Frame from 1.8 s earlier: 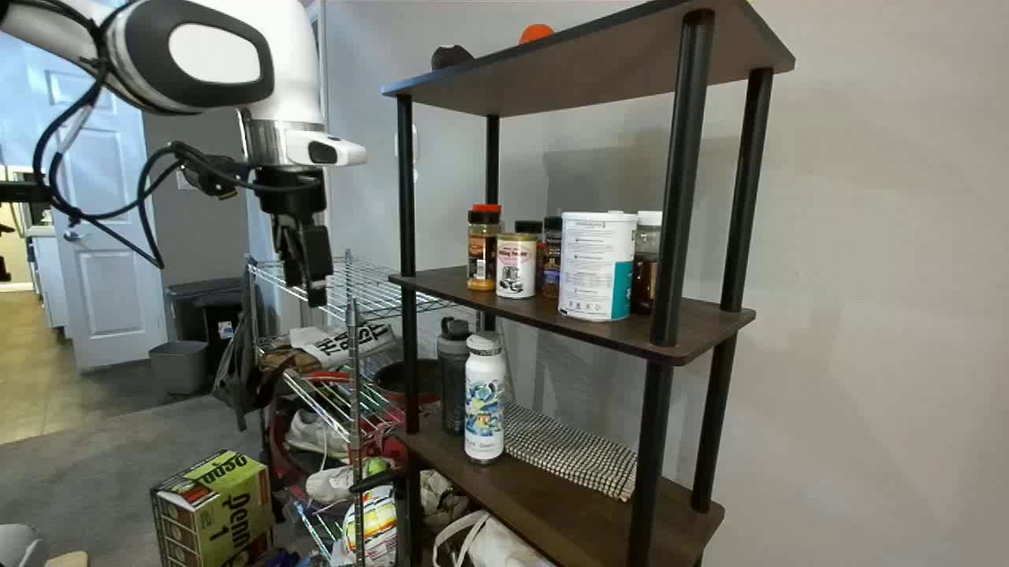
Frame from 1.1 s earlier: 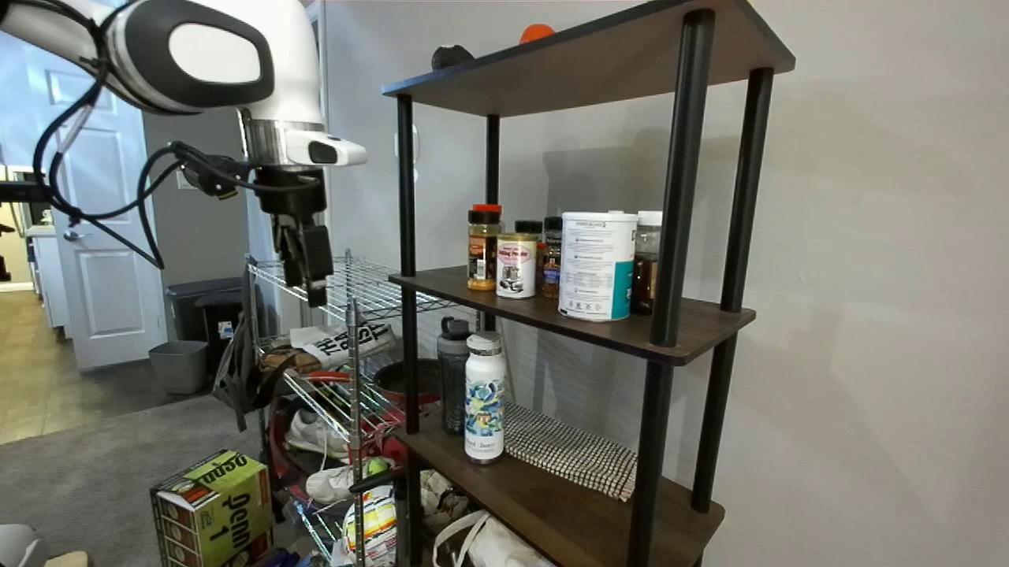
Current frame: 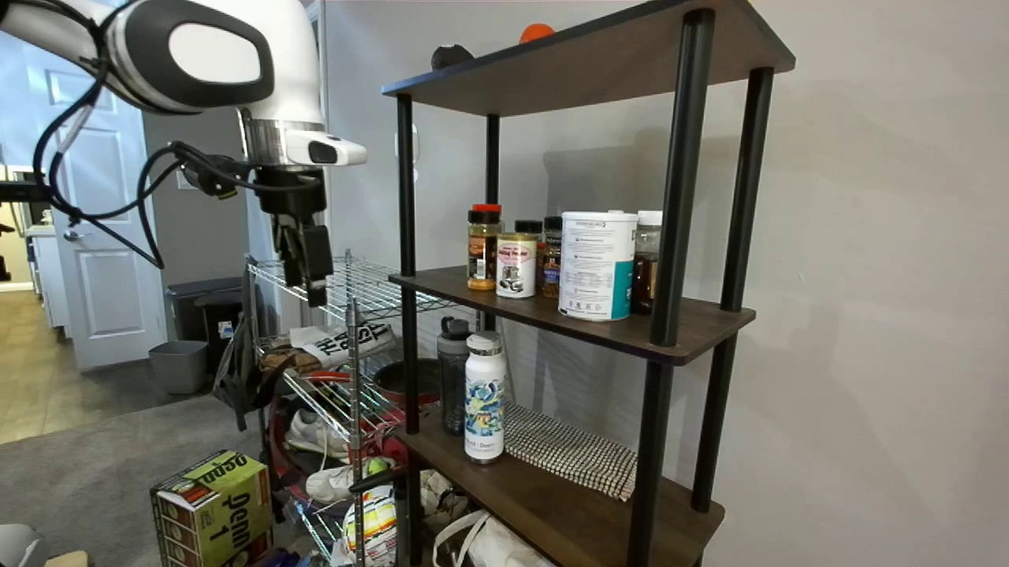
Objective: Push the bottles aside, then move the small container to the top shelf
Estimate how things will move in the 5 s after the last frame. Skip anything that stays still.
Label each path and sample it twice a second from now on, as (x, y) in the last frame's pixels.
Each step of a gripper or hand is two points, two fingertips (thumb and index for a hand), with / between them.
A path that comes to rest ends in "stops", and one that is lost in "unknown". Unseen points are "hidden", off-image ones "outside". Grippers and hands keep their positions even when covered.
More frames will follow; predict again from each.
gripper: (317, 305)/(297, 288) (317, 305)/(297, 288) (317, 305)/(297, 288) (324, 292)/(302, 277) (372, 251)/(345, 241) (427, 236)/(396, 230) (476, 233)/(444, 226) (481, 239)/(449, 232) (481, 238)/(449, 232) (492, 231)/(460, 223) (510, 247)/(475, 236)

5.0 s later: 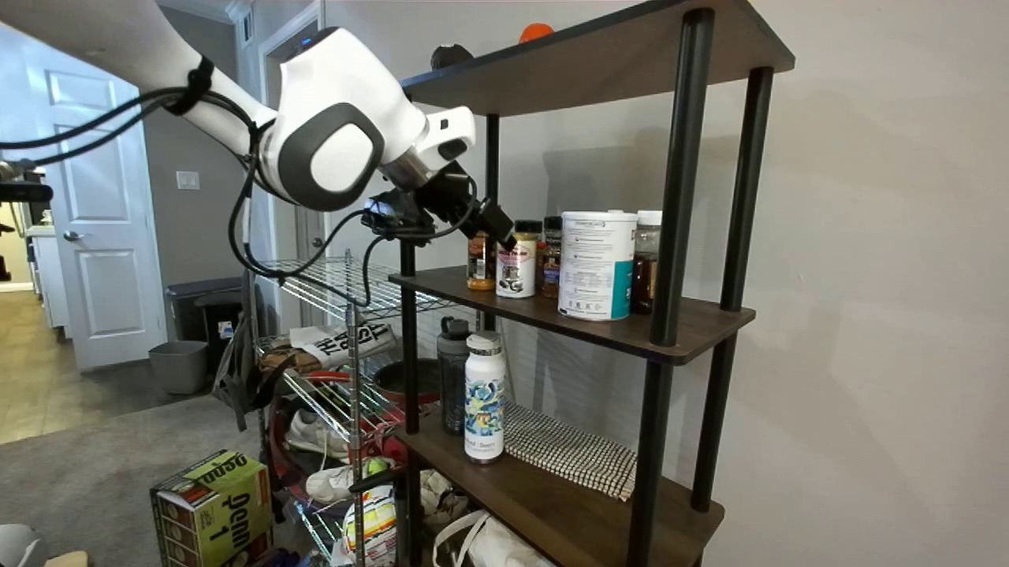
orange spice bottle with black cap: (482, 250) (482, 250) (482, 250) (482, 250) (482, 250) (482, 250) (475, 249) (468, 247) (468, 247) (461, 246) (453, 245)
gripper: (510, 247)/(475, 236) (497, 242)/(462, 231) (488, 254)/(467, 246) (466, 252)/(463, 251) (467, 249)/(467, 249) (487, 247)/(486, 247) (476, 250)/(475, 250) (481, 251)/(480, 251) (492, 249)/(492, 249) (473, 246)/(472, 246) (457, 244)/(456, 244)

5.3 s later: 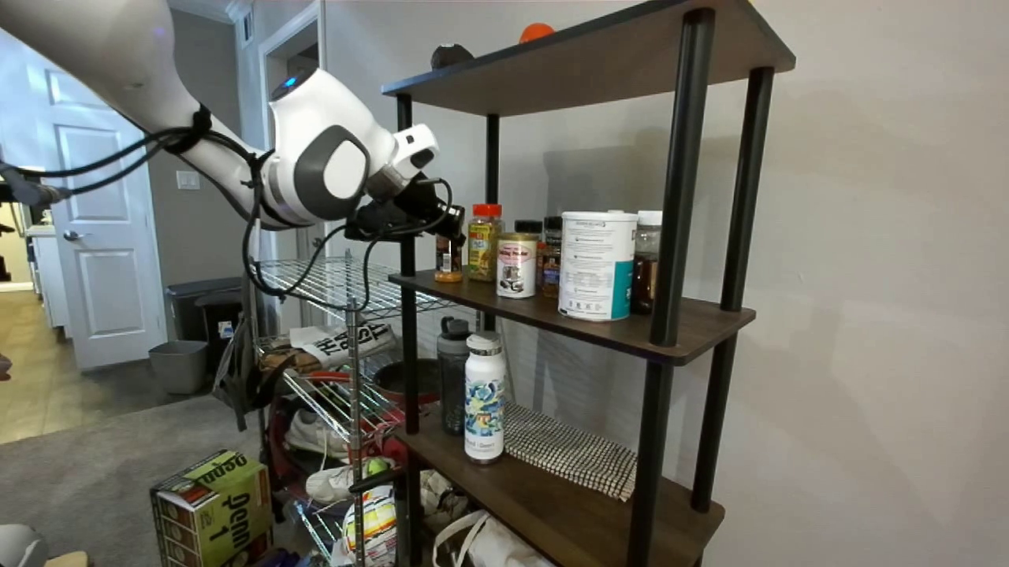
baking powder can: (515, 265) (515, 265) (515, 265) (518, 265) (524, 268) (531, 270) (536, 271) stops
human hand: (2, 358)/(9, 365) (5, 370)/(16, 391) (8, 373)/(20, 395) (6, 386)/(15, 407) (1, 397)/(7, 413) (0, 400)/(5, 411) outside outside outside (0, 375)/(6, 384) (5, 371)/(15, 387)
gripper: (462, 242)/(461, 242) (488, 235)/(488, 235) (489, 247)/(489, 247) (493, 243)/(492, 243) (515, 238)/(515, 238) (527, 240)/(527, 240) (536, 240)/(535, 240) (545, 241)/(545, 241) (549, 241)/(549, 242) (536, 249)/(535, 249) (505, 253)/(504, 253)

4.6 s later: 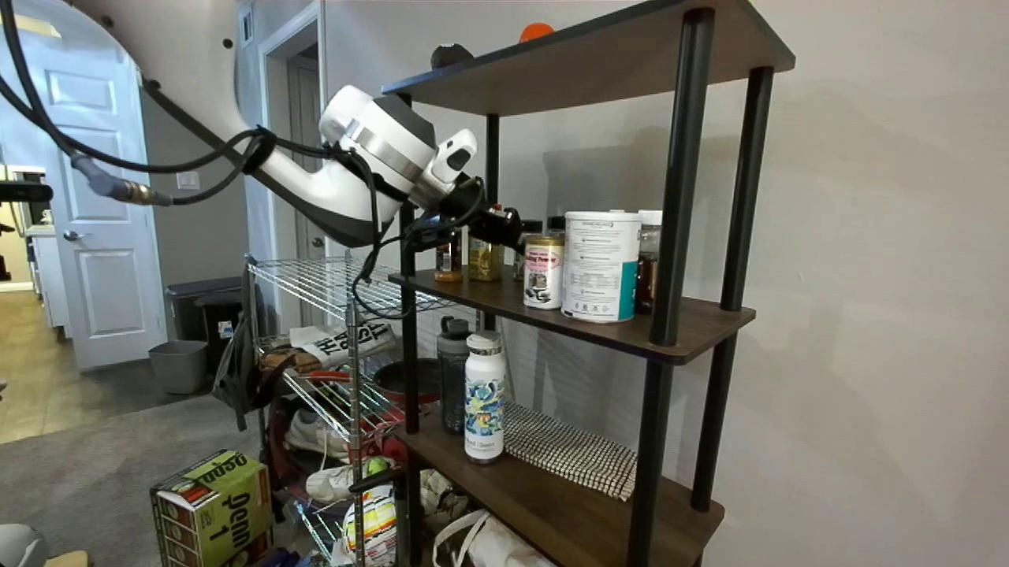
human hand: (0, 375)/(6, 384) (7, 371)/(17, 388) (14, 368)/(29, 391) (21, 372)/(43, 393) (28, 377)/(57, 395) (31, 384)/(62, 402) (21, 388)/(55, 407) (14, 392)/(50, 411) (25, 392)/(61, 410) (24, 405)/(60, 424) (22, 411)/(58, 429)
gripper: (529, 251)/(529, 251) (504, 253)/(501, 253) (510, 249)/(494, 250) (517, 238)/(493, 241) (517, 235)/(495, 238) (526, 232)/(505, 231) (531, 242)/(512, 239) (540, 244)/(521, 241) (542, 241)/(523, 237) (541, 241)/(522, 236) (543, 257)/(524, 251)

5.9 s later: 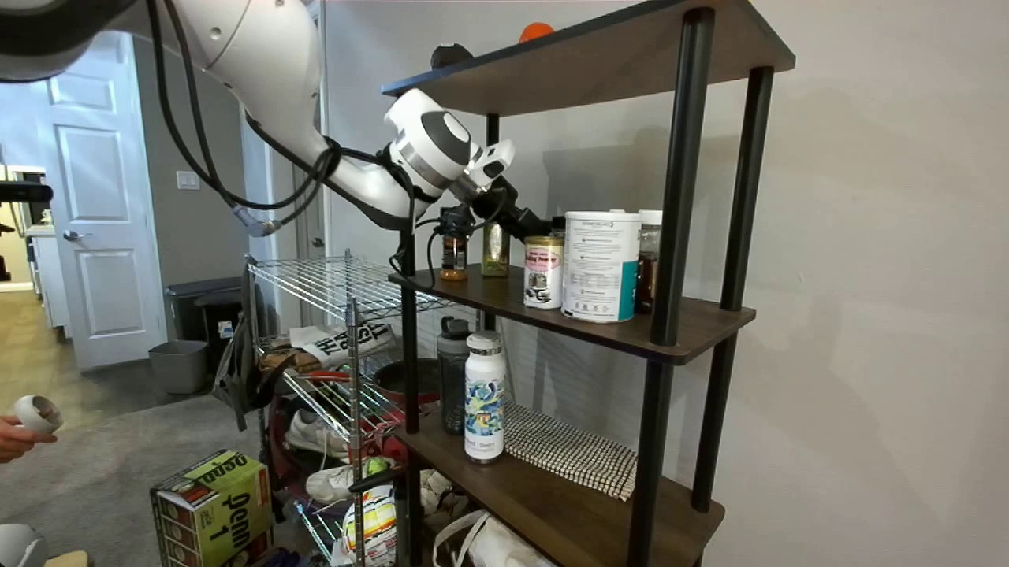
small red and grey pepper container: hidden hidden hidden hidden hidden hidden (535, 254) (519, 242) (505, 236) (495, 233) (486, 223)
human hand: (20, 421)/(55, 438) (20, 421)/(54, 437) (19, 421)/(53, 437) (14, 416)/(42, 434) (2, 403)/(16, 427) outside outside outside outside outside outside
gripper: (556, 253)/(536, 247) (565, 256)/(545, 250) (567, 256)/(548, 250) (567, 257)/(551, 252) (565, 254)/(549, 249) (561, 257)/(544, 250) (545, 245)/(527, 238) (528, 230)/(510, 223) (515, 226)/(496, 218) (504, 226)/(486, 218) (496, 215)/(477, 208)

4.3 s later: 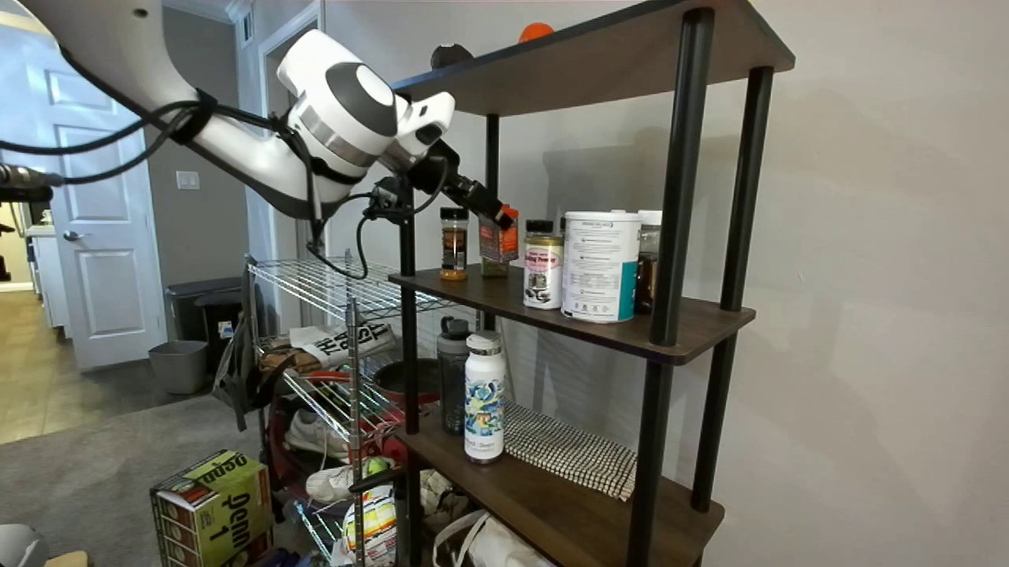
small red and grey pepper container: (498, 235) (489, 230) (479, 204) (468, 177) (458, 149) (450, 117) (438, 90) (424, 72) (410, 57) (407, 41) (404, 11)
gripper: (508, 226)/(490, 218) (498, 221)/(480, 213) (490, 197)/(471, 191) (477, 160)/(457, 157) (466, 134)/(445, 134) (457, 101)/(436, 105) (444, 72)/(423, 80) (429, 51)/(408, 62) (414, 36)/(394, 49) (412, 19)/(391, 35) outside/(387, 3)

